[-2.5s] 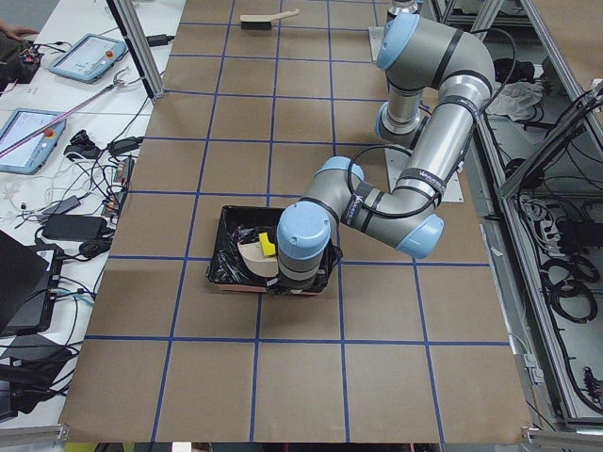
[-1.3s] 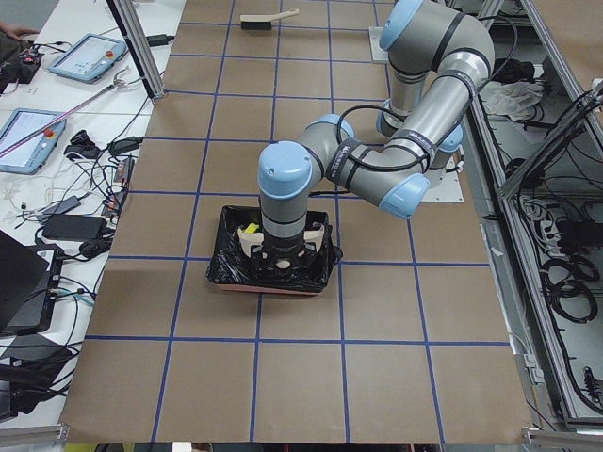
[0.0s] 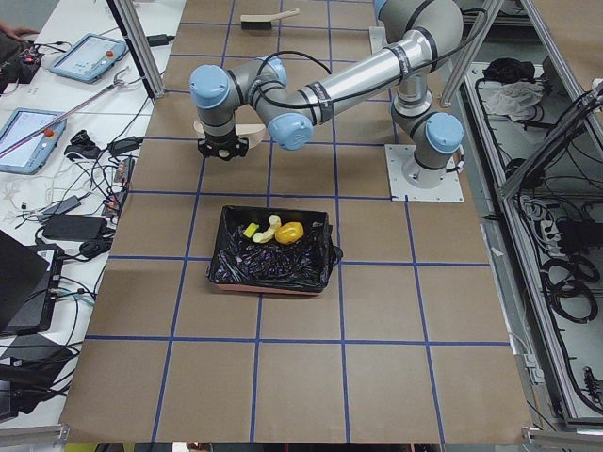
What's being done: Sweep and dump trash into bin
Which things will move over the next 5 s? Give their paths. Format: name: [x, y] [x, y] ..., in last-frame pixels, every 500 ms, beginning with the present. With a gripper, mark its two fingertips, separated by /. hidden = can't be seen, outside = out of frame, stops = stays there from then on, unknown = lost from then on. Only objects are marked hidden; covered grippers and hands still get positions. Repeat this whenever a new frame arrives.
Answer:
robot's left gripper: [226, 155]/[228, 155] [222, 147]/[225, 147] [219, 143]/[221, 143] [218, 152]/[220, 152] [219, 157]/[221, 157] [220, 161]/[222, 161] [220, 163]/[223, 162] [214, 161]/[229, 160] [208, 150]/[234, 149] [210, 133]/[238, 130] [219, 108]/[248, 104]

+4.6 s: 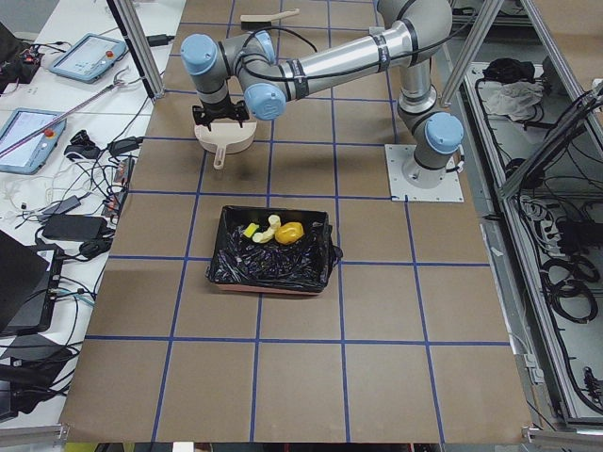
robot's left gripper: [212, 129]/[240, 126] [221, 104]/[249, 98] [227, 89]/[253, 80] [235, 76]/[259, 63] [247, 72]/[265, 55] [250, 74]/[262, 55] [250, 76]/[259, 56] [256, 72]/[261, 52] [258, 71]/[263, 51] [261, 75]/[265, 56] [269, 74]/[269, 55]

